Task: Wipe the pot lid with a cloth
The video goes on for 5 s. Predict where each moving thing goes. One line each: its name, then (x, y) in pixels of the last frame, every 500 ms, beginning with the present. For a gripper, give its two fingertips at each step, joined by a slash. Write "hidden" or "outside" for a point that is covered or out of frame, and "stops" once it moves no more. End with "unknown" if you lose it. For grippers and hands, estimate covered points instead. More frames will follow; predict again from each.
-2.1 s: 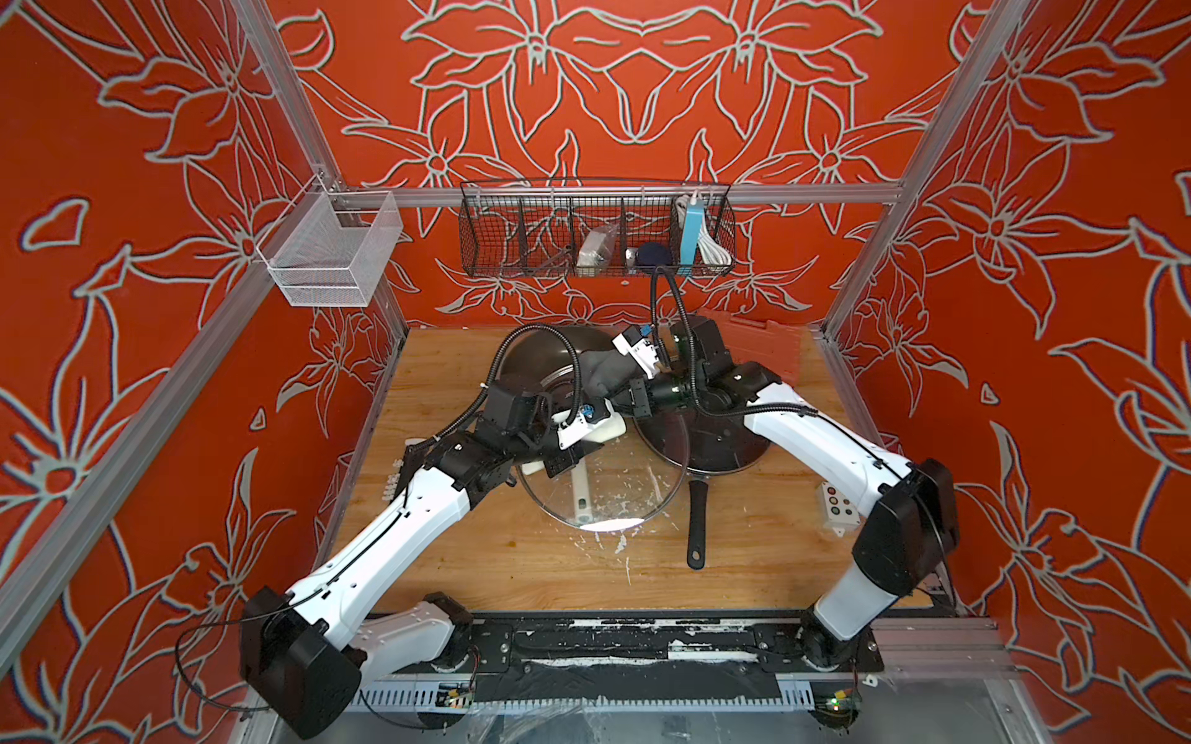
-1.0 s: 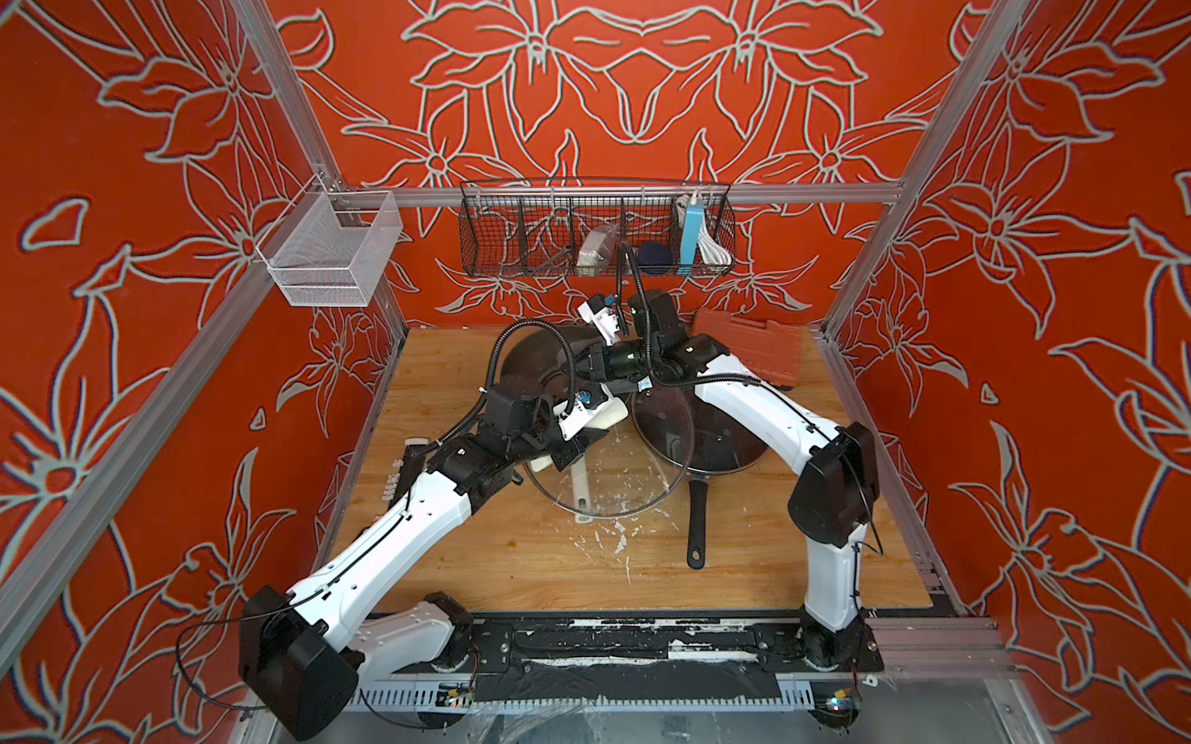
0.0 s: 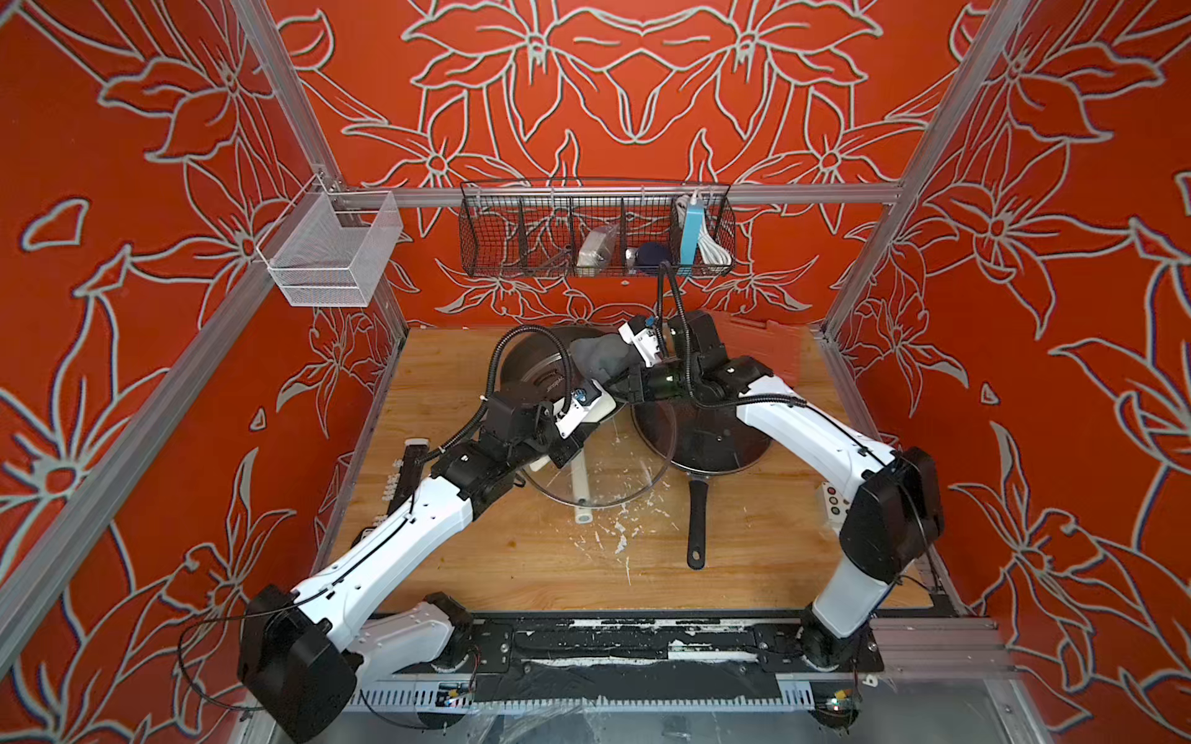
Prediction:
glass lid with cream handle: (594, 422) (592, 420) (592, 420) (596, 422) (600, 425) (597, 421) (588, 411) (580, 394) (575, 386) stops
grey and yellow cloth: (599, 361) (625, 381) (646, 402) (643, 397) (631, 381) (627, 376) (622, 384) (622, 414) (619, 434) (618, 420) (618, 411)
left gripper: (577, 409)/(590, 426) (575, 407)/(588, 422) (577, 407)/(590, 422) (580, 409)/(593, 424) (582, 412)/(595, 427) (580, 409)/(593, 423) (571, 402)/(587, 413) (560, 391)/(578, 396) stops
right gripper: (608, 376)/(608, 387) (625, 402)/(627, 413) (622, 409)/(623, 420) (604, 377)/(606, 388) (591, 357)/(593, 368) (603, 376)/(605, 388) (614, 405)/(616, 416) (606, 430)/(610, 440) (587, 418)/(591, 428) (588, 370)/(591, 381) (593, 355)/(595, 366)

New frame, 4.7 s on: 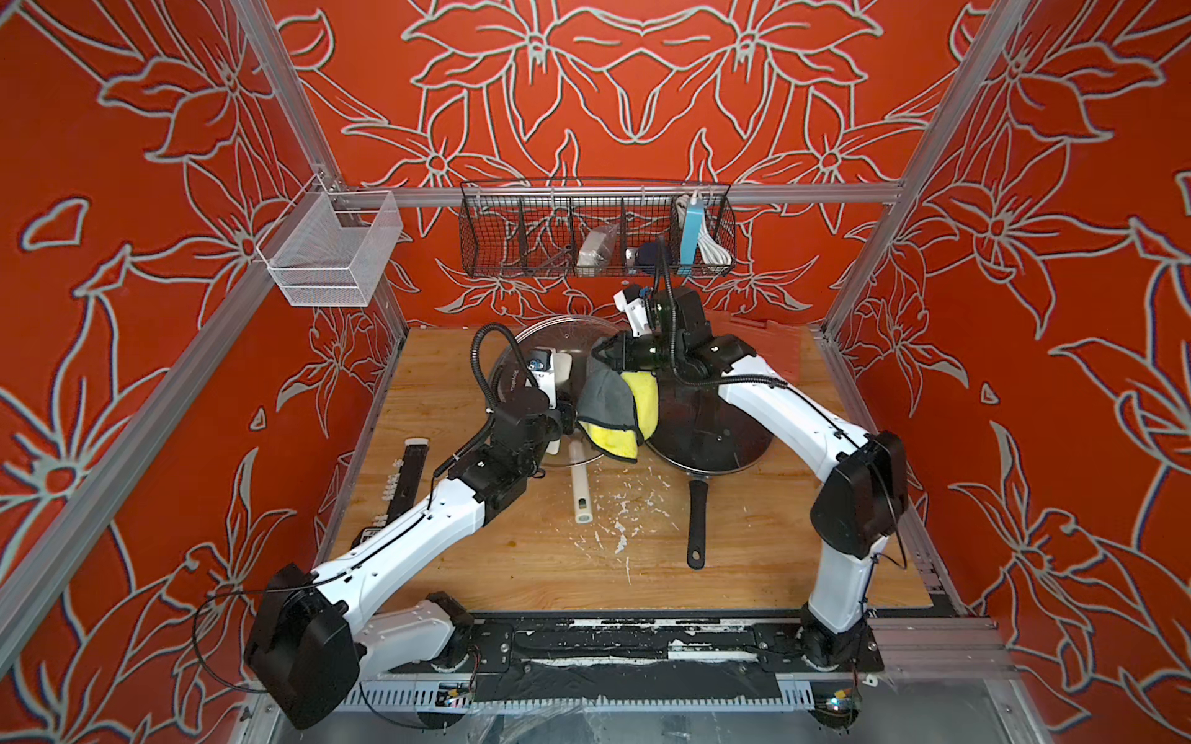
grey and yellow cloth: (616, 407) (620, 414) (621, 423) (613, 436) (619, 415) (624, 393) (633, 405) (647, 471) (646, 512) stops
right gripper: (594, 348)/(595, 359) (593, 360)/(594, 371) (591, 376)/(593, 388) (589, 397)/(592, 408) (601, 371)/(605, 382) (614, 345)/(618, 356) (628, 359)/(632, 370) (645, 432)/(650, 443) (640, 480)/(646, 491) (641, 497)/(646, 509) (662, 507)/(670, 525)

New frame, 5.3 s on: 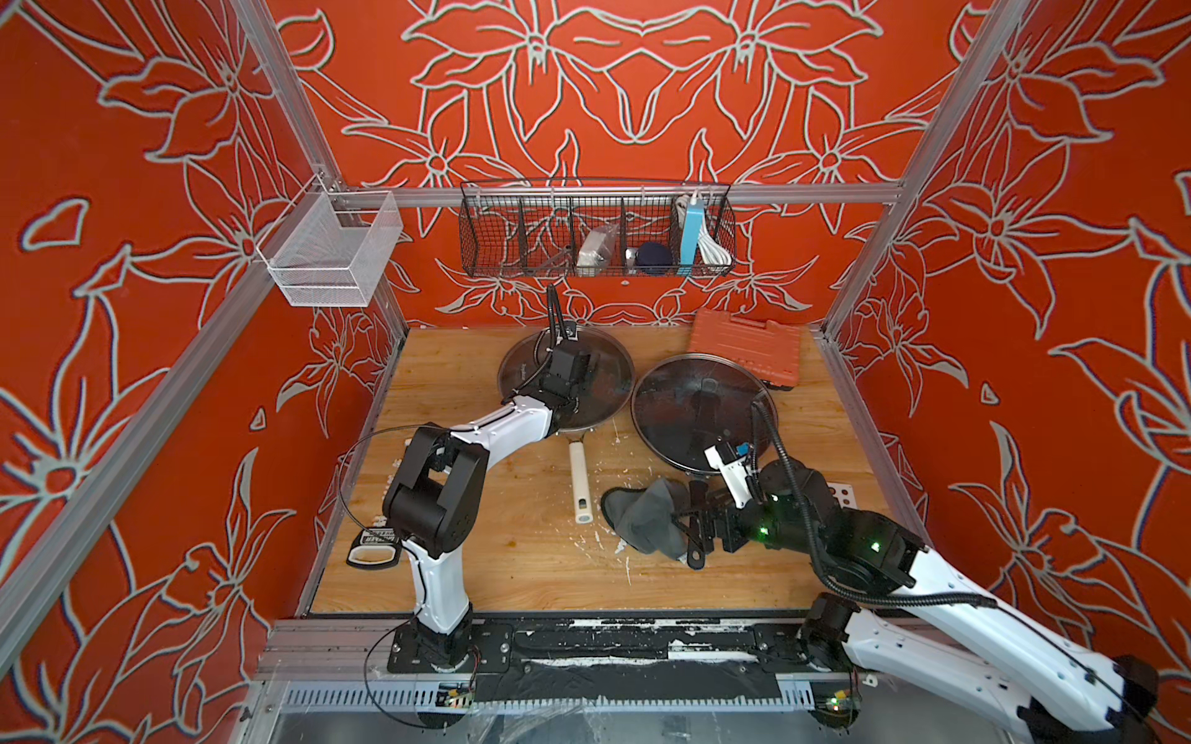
left gripper: (560, 374)/(579, 376) (560, 374)/(579, 376) (560, 376)/(579, 378) (558, 370)/(580, 372) (565, 378)/(591, 378) (592, 421)/(612, 411) (618, 464)/(632, 444) (640, 505)/(654, 477) (632, 516)/(647, 490) (623, 519)/(639, 493) (623, 521)/(639, 493)
right gripper: (677, 513)/(689, 539) (674, 515)/(685, 539) (674, 516)/(685, 540) (676, 514)/(687, 539) (681, 494)/(694, 517) (685, 456)/(701, 469) (690, 417)/(709, 421) (689, 405)/(711, 407) stops

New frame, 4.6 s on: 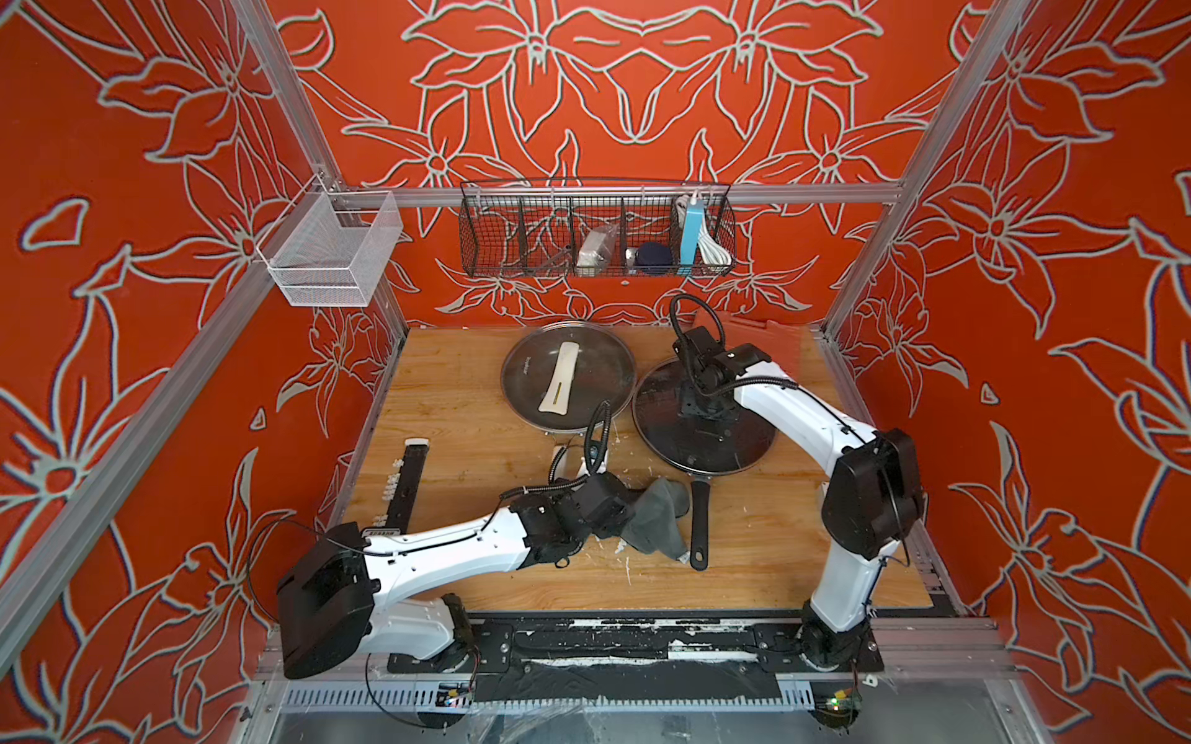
glass lid with black handle: (703, 413) (703, 413) (704, 413) (705, 410) (708, 402) (725, 395) (734, 404) (738, 411) (723, 420) (704, 427) (681, 413)
grey and yellow cloth: (649, 517) (651, 517) (652, 517) (653, 517) (654, 517) (655, 517) (656, 517) (657, 517) (631, 481) (602, 438) (616, 428)
left gripper: (622, 519)/(638, 493) (623, 522)/(640, 493) (625, 525)/(641, 493) (628, 527)/(643, 494) (630, 530)/(645, 498) (636, 537)/(649, 511) (642, 537)/(654, 518) (646, 531)/(655, 516) (618, 489)/(625, 475) (588, 439)/(591, 426) (608, 413)/(610, 402)
right gripper: (694, 405)/(715, 407) (694, 400)/(712, 400) (694, 399)/(711, 399) (694, 396)/(711, 396) (701, 390)/(717, 389) (726, 391)/(741, 389) (743, 406)/(758, 404) (750, 413)/(765, 411) (740, 421)/(750, 427) (725, 427)/(730, 442) (707, 415)/(710, 430)

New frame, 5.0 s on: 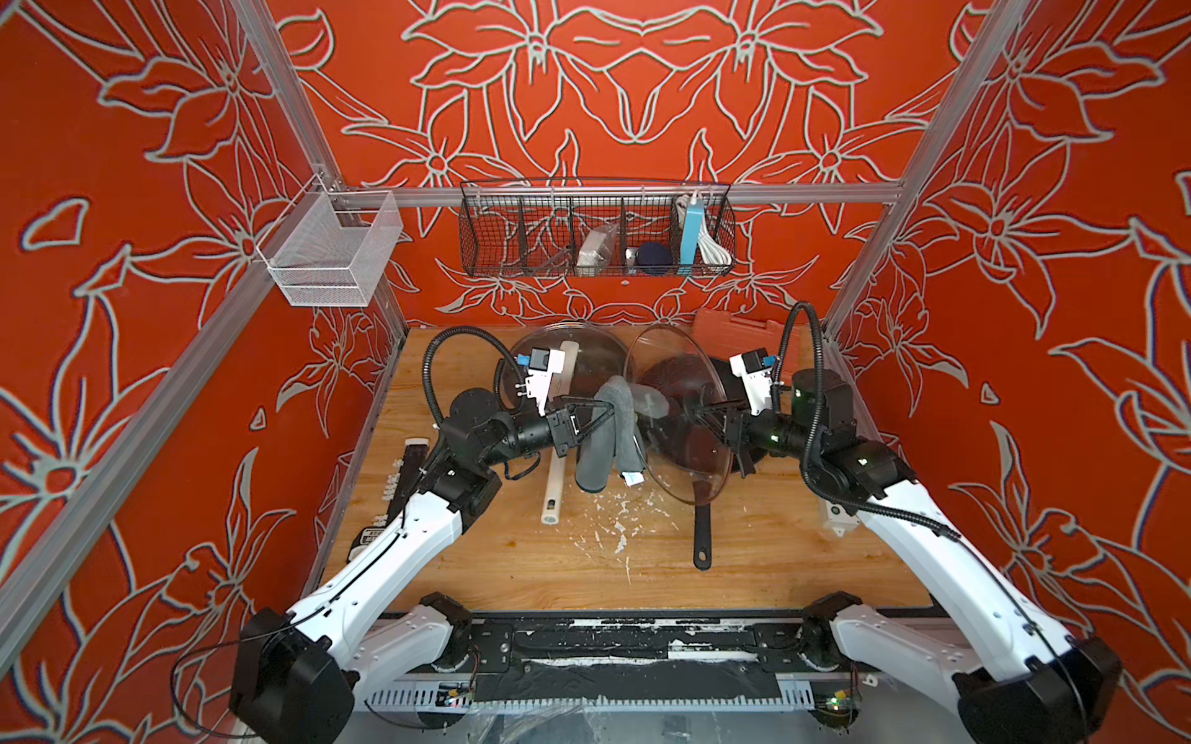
glass lid with black handle: (681, 413) (672, 414) (661, 413) (641, 410) (624, 393) (611, 373) (607, 365) (606, 364) (606, 364) (607, 376) (610, 388)
grey and yellow cloth: (616, 430) (614, 404) (613, 384) (615, 374) (618, 377) (622, 388) (632, 409) (629, 437) (619, 454) (603, 442) (592, 407)
left gripper: (608, 415)/(610, 404) (603, 392)/(603, 380) (599, 374)/(597, 361) (597, 369)/(595, 356) (602, 377)/(600, 365) (610, 387)/(607, 376) (620, 404)/(617, 392) (618, 432)/(614, 420) (607, 448)/(603, 435) (590, 436)/(586, 423) (578, 401)/(573, 388)
right gripper: (707, 415)/(711, 430) (698, 414)/(702, 429) (688, 412)/(691, 427) (669, 409)/(673, 424) (652, 390)/(655, 404) (639, 367)/(641, 380) (634, 356)/(636, 369) (632, 354)/(634, 367) (631, 356)/(633, 369) (631, 369)/(633, 382) (634, 379)/(636, 392)

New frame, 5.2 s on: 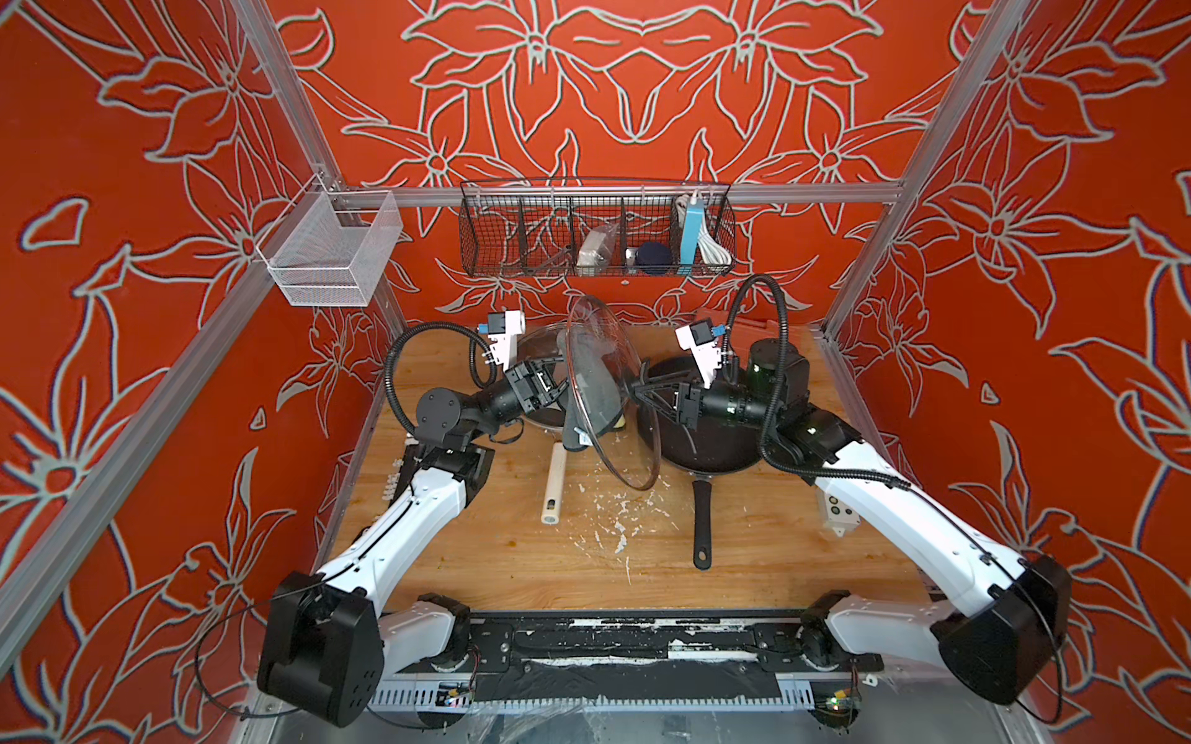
glass lid with black handle: (612, 392) (609, 389) (607, 385) (606, 371) (608, 370) (607, 373) (608, 378) (607, 381) (605, 376) (633, 393) (672, 419)
grey and yellow cloth: (590, 389) (593, 375) (595, 361) (616, 385) (627, 417) (616, 427) (597, 397) (597, 374) (598, 370) (588, 371) (574, 372)
left gripper: (575, 381)/(569, 368) (580, 372)/(574, 360) (584, 363)/(579, 352) (606, 385)/(602, 374) (614, 412)/(610, 400) (603, 421)/(599, 408) (584, 390)/(579, 377) (584, 370)/(579, 359) (588, 368)/(582, 357) (581, 364)/(577, 352) (571, 358)/(569, 345)
right gripper: (636, 383)/(638, 396) (635, 380)/(636, 393) (633, 378)/(635, 391) (634, 364)/(636, 377) (633, 362)/(635, 375) (633, 364)/(635, 377) (633, 370)/(635, 383) (633, 373)/(635, 386) (631, 370)/(633, 383) (658, 382)/(662, 395) (696, 400)/(701, 415)

